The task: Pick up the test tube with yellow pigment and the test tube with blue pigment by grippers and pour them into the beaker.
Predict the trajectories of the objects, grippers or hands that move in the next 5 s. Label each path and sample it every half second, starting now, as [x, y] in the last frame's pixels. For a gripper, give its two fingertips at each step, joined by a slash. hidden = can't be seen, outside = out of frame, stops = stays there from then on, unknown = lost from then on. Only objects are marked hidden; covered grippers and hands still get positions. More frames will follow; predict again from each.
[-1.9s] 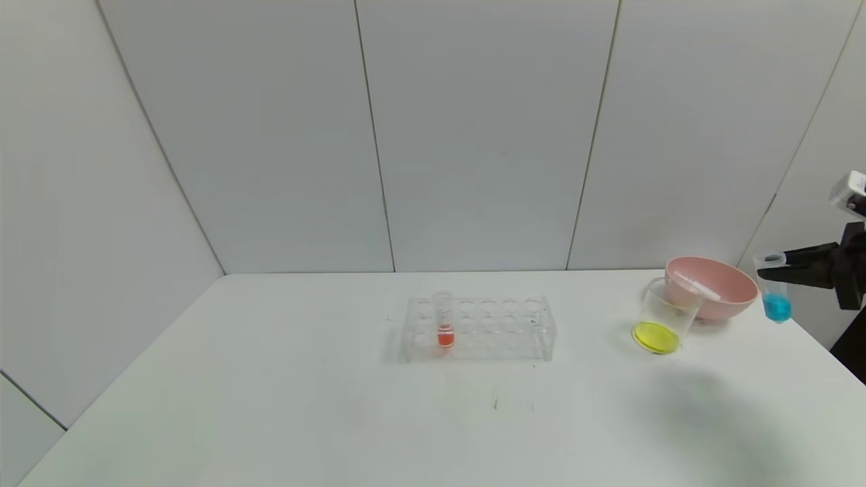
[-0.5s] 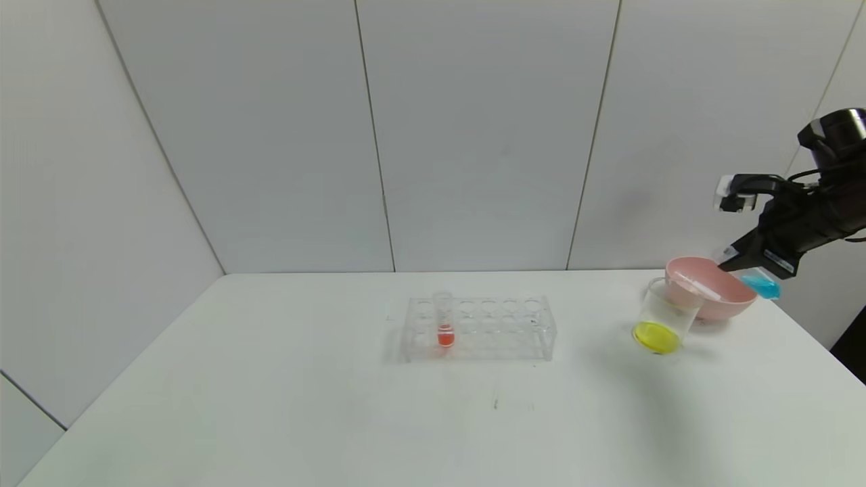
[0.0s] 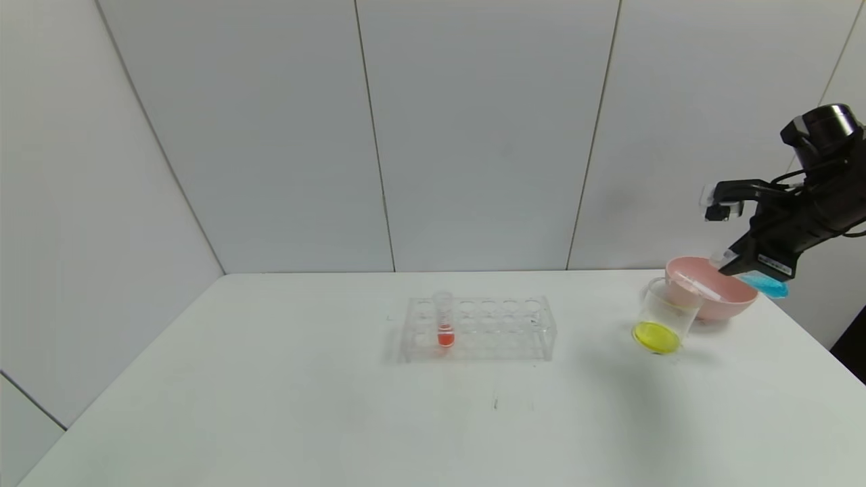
test tube with blue pigment: [750, 276] [752, 283] [741, 285] [742, 284] [745, 281] [747, 277] [746, 271] [745, 266] [738, 265] [699, 257] [649, 229]
robot's right gripper: [726, 272]/[729, 259] [724, 281]/[726, 268] [713, 286]/[715, 272] [713, 287]/[714, 273] [718, 285]/[718, 271] [717, 283]/[717, 268] [720, 280]/[719, 265] [717, 274]/[715, 258] [715, 274]/[712, 259] [676, 272]/[677, 258] [624, 188]/[636, 182]

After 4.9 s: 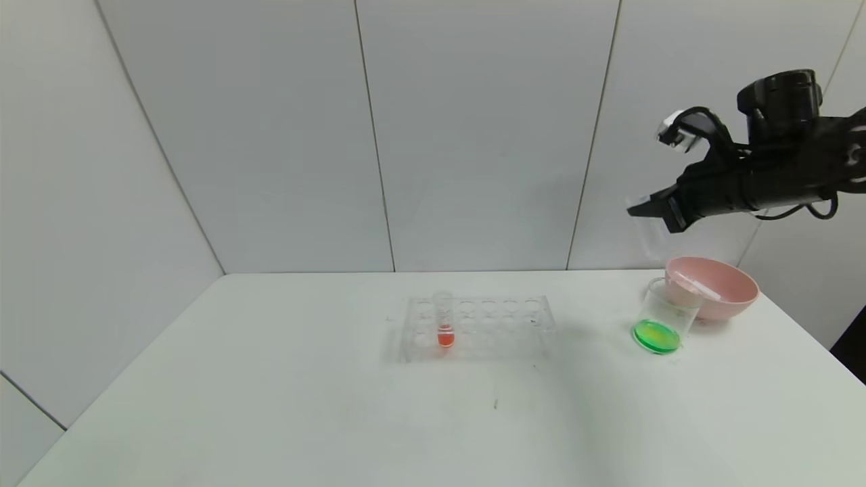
test tube with blue pigment: [648, 229] [652, 229] [671, 234] [700, 241] [707, 247] [714, 252] [707, 266] [698, 277] stops
robot's right gripper: [634, 215]/[644, 207] [627, 202]/[639, 198] [672, 222]/[686, 220] [713, 211]/[728, 210] [729, 211]/[743, 212] [719, 225]/[733, 226] [701, 226]/[737, 228] [626, 210]/[670, 210] [607, 184]/[659, 183] [717, 147]/[791, 149] outside

